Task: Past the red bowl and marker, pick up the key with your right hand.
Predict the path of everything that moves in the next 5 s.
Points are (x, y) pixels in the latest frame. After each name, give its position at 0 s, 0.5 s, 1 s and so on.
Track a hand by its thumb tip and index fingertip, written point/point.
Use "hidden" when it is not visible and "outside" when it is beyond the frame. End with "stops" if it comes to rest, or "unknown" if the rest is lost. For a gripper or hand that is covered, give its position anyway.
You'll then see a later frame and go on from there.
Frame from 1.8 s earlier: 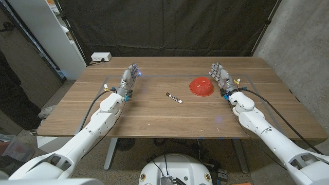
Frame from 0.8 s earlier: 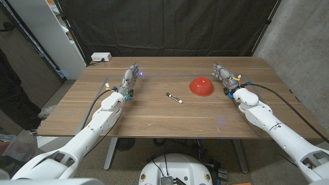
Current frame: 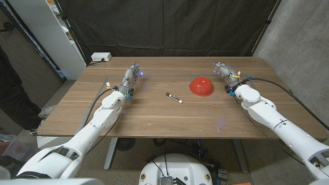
left robot hand: (131, 69)/(136, 63) (131, 68)/(136, 63) (131, 68)/(137, 62) (131, 67)/(137, 62) (132, 67)/(137, 62) (132, 67)/(137, 62) (133, 67)/(138, 61) (134, 67)/(139, 61) (135, 66)/(140, 61) (136, 66)/(141, 61) (138, 66)/(143, 61)
right robot hand: (216, 66)/(213, 62) (217, 65)/(214, 61) (219, 63)/(218, 59) (222, 61)/(222, 57) (225, 61)/(226, 56) (229, 61)/(231, 56) (233, 61)/(236, 55) (237, 62)/(241, 56) (240, 63)/(245, 57) (244, 65)/(249, 58) (248, 69)/(254, 62)

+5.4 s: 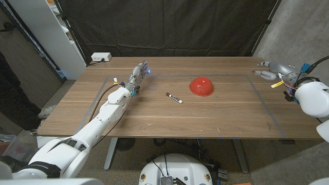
right robot hand: (252, 72)/(257, 65) (255, 74)/(262, 67) (259, 77)/(266, 69) (263, 81)/(270, 72) (267, 85)/(273, 75) (270, 89)/(277, 78) (272, 92)/(279, 82) (273, 95)/(281, 86) (273, 97)/(282, 90) (273, 100)/(282, 94) (272, 103)/(281, 98)

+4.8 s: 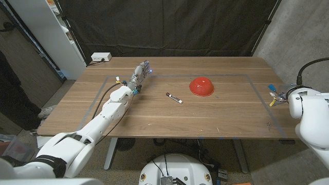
right robot hand: (272, 101)/(282, 96) (271, 105)/(280, 100) (269, 108)/(279, 104) (268, 110)/(278, 108) (267, 112)/(277, 111) (266, 115)/(276, 114) (265, 116)/(275, 118) (266, 118)/(275, 121) (266, 120)/(275, 123) (266, 121)/(274, 125) (266, 122)/(273, 126)

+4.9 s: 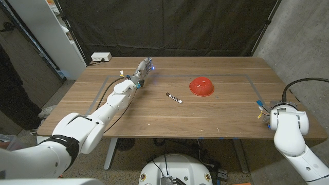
left robot hand: (143, 62)/(149, 57) (144, 61)/(150, 56) (145, 61)/(151, 56) (145, 60)/(151, 56) (145, 60)/(150, 55) (145, 59)/(150, 55) (143, 59)/(148, 54) (142, 58)/(147, 52) stops
right robot hand: (265, 122)/(273, 126) (267, 122)/(274, 126) (268, 122)/(275, 126) (269, 124)/(273, 127) (270, 126)/(273, 127) (270, 127)/(273, 128) (271, 129)/(273, 129) (272, 130)/(274, 129) stops

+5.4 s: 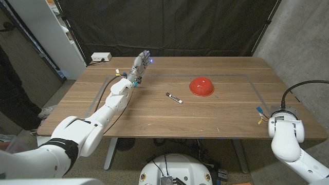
right robot hand: (273, 132)/(276, 132) (274, 133)/(277, 132) (275, 134)/(277, 133) (276, 135)/(278, 134) (277, 135)/(279, 134) (278, 136)/(280, 135) (279, 134)/(282, 133) (281, 132)/(283, 131) (283, 128)/(285, 127) (285, 124)/(287, 122) (288, 119)/(290, 117)

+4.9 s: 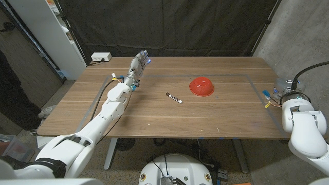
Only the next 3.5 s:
right robot hand: (287, 120)/(289, 118) (289, 116)/(291, 115) (290, 113)/(292, 111) (292, 109)/(294, 107) (293, 105)/(295, 104) (294, 103)/(296, 101) (294, 100)/(296, 99) (294, 98)/(296, 97)

